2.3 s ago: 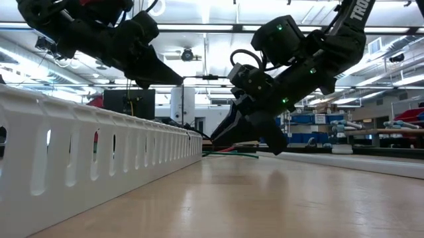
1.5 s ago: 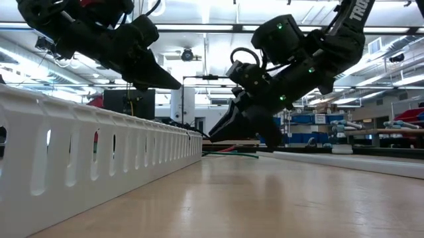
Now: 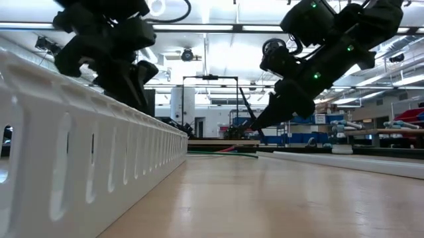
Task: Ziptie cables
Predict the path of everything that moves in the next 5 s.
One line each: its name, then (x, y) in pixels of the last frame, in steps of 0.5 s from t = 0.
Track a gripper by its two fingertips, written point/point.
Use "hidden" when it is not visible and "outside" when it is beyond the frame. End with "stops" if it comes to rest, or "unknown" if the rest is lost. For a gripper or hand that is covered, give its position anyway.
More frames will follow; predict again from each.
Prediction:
white slotted cable duct: (81, 147) (81, 147) (98, 150) (108, 152) stops
bundle of colored cables: (207, 151) (207, 151) (202, 143) (196, 129) (194, 118) (198, 118) (201, 119) (205, 119) (211, 115) (212, 112) (216, 111)
black zip tie: (253, 118) (254, 118) (255, 117) (244, 104) (229, 89) (228, 100) (227, 111) (228, 119) (233, 118) (237, 115) (246, 113)
robot's left gripper: (146, 108)/(141, 108) (135, 146)/(111, 150) (130, 160)/(129, 160) (166, 110)/(166, 110) (201, 108)/(201, 108) (222, 90)/(222, 90) (221, 110)/(221, 110) (220, 111)/(220, 111) (229, 104)/(229, 104) (230, 103)/(230, 103) (235, 98)/(235, 98)
robot's right gripper: (252, 127)/(252, 127) (252, 127)/(252, 127) (254, 127)/(254, 127) (240, 107)/(240, 107) (225, 90)/(225, 90) (225, 92)/(225, 92) (225, 90)/(225, 90) (244, 93)/(244, 93) (253, 112)/(252, 109) (251, 113)/(248, 105) (255, 111)/(254, 109)

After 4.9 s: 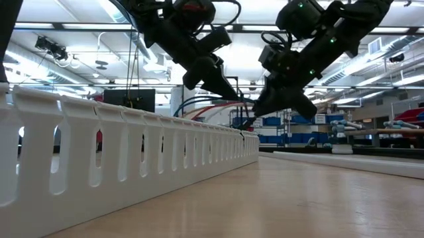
bundle of colored cables: (214, 110) (222, 114) (227, 113) (229, 108) (228, 107) (226, 106) (226, 105) (226, 106) (225, 105) (222, 102) (216, 99)
black zip tie: (244, 111) (254, 121) (261, 114) (256, 112) (259, 110) (262, 109) (263, 112) (263, 116) (265, 115) (262, 112) (254, 107)
robot's left gripper: (236, 97)/(236, 97) (228, 104)/(228, 104) (251, 75)/(252, 74) (252, 77)/(253, 74) (266, 82)/(266, 78) (266, 93)/(267, 89) (267, 87)/(267, 87) (248, 75)/(248, 75) (230, 85)/(230, 85) (234, 84)/(236, 75) (247, 84)/(248, 73)
robot's right gripper: (254, 113)/(253, 109) (268, 119)/(268, 118) (275, 113)/(275, 111) (271, 109)/(270, 108) (268, 106)/(268, 105) (267, 105)/(267, 104) (267, 105)/(266, 104) (269, 106)/(268, 105) (266, 104)/(266, 103) (263, 101)/(262, 100) (250, 92)/(250, 91)

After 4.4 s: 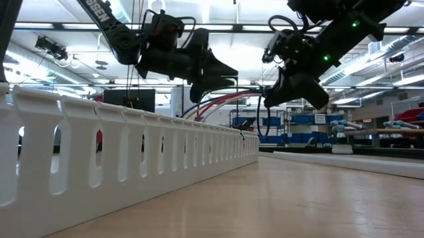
bundle of colored cables: (223, 103) (218, 100) (212, 96) (217, 101) (236, 107) (254, 112) (265, 117) (270, 121) (272, 124) (273, 133) (274, 142)
black zip tie: (263, 113) (256, 108) (249, 103) (262, 103) (257, 106) (253, 108) (260, 111) (265, 119) (265, 121) (266, 126) (267, 131)
robot's left gripper: (235, 82)/(236, 74) (243, 86)/(244, 76) (253, 79)/(254, 71) (253, 80)/(253, 80) (246, 100)/(246, 100) (236, 87)/(236, 87) (245, 100)/(245, 100) (251, 98)/(251, 98) (251, 96)/(251, 96) (252, 95)/(252, 95) (267, 93)/(267, 93)
robot's right gripper: (264, 103)/(264, 102) (251, 91)/(251, 91) (250, 94)/(250, 93) (257, 101)/(257, 100) (277, 108)/(277, 108) (295, 108)/(294, 108) (306, 120)/(306, 120) (313, 124)/(312, 125) (314, 117)/(313, 120) (312, 115)/(310, 122) (292, 90)/(292, 96)

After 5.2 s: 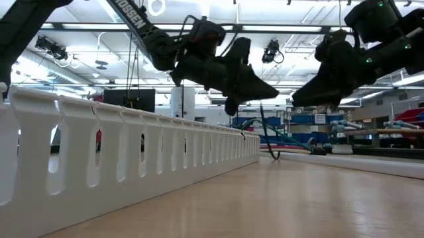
bundle of colored cables: (274, 142) (274, 142) (274, 142) (274, 143) (274, 145) (271, 148) (270, 150) (270, 150) (261, 151) (253, 151) (245, 151)
black zip tie: (269, 134) (270, 146) (287, 152) (290, 153) (291, 154) (274, 156) (265, 156) (265, 156) (256, 157) hidden (255, 157)
robot's left gripper: (277, 93)/(277, 93) (274, 105)/(274, 105) (237, 135)/(237, 135) (217, 154)/(217, 154) (216, 156)/(216, 156) (181, 158)/(181, 158) (151, 131)/(151, 131) (210, 144)/(210, 144) (183, 160)/(183, 160) (164, 150)/(164, 150) (194, 145)/(194, 145)
robot's right gripper: (292, 97)/(292, 102) (286, 100)/(285, 106) (287, 103)/(285, 108) (292, 124)/(293, 125) (310, 147)/(310, 147) (315, 155)/(315, 155) (316, 156)/(316, 156) (314, 155)/(314, 155) (313, 154)/(313, 154) (301, 141)/(301, 141) (280, 131)/(280, 131)

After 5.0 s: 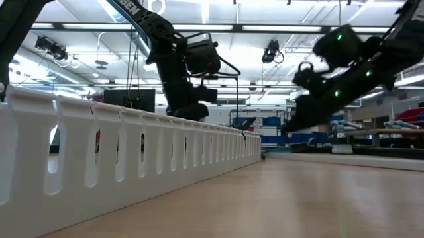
white slotted cable duct: (109, 153) (109, 153) (109, 153) (109, 153) (109, 153) (122, 154) (169, 157) (150, 154) stops
robot's left gripper: (194, 145)/(194, 145) (161, 149)/(161, 149) (182, 107)/(182, 107) (204, 84)/(204, 84) (254, 98)/(254, 98) (252, 136)/(252, 136) (148, 163)/(148, 163) (172, 110)/(172, 110) (203, 147)/(203, 147) (221, 140)/(221, 140) (205, 135)/(205, 135)
robot's right gripper: (280, 131)/(280, 131) (288, 153)/(288, 153) (288, 154)/(288, 154) (274, 116)/(274, 116) (275, 100)/(275, 101) (283, 105)/(283, 105) (289, 107)/(289, 107) (291, 110)/(291, 110) (289, 107)/(289, 107) (275, 115)/(275, 115) (255, 144)/(255, 142)

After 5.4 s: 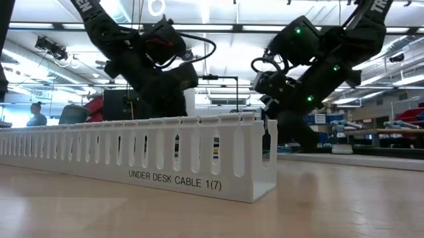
bundle of colored cables: (237, 151) (237, 151) (237, 150) (237, 147) (237, 145) (238, 142) stops
black zip tie: hidden hidden hidden (239, 120) (236, 114) (234, 110) stops
robot's left gripper: (197, 138)/(197, 138) (209, 127)/(209, 127) (211, 124)/(211, 124) (210, 93)/(210, 93) (218, 98)/(218, 98) (224, 92)/(224, 89) (222, 96)/(224, 91) (223, 95)/(224, 90) (240, 89)/(240, 87) (236, 66)/(236, 66) (217, 86)/(217, 86)
robot's right gripper: (249, 149)/(248, 144) (246, 159)/(244, 156) (234, 140)/(234, 140) (238, 118)/(238, 118) (235, 106)/(235, 106) (233, 101)/(233, 101) (233, 101)/(233, 101) (233, 101)/(233, 101) (233, 101)/(233, 101) (233, 101)/(233, 101) (230, 94)/(230, 94)

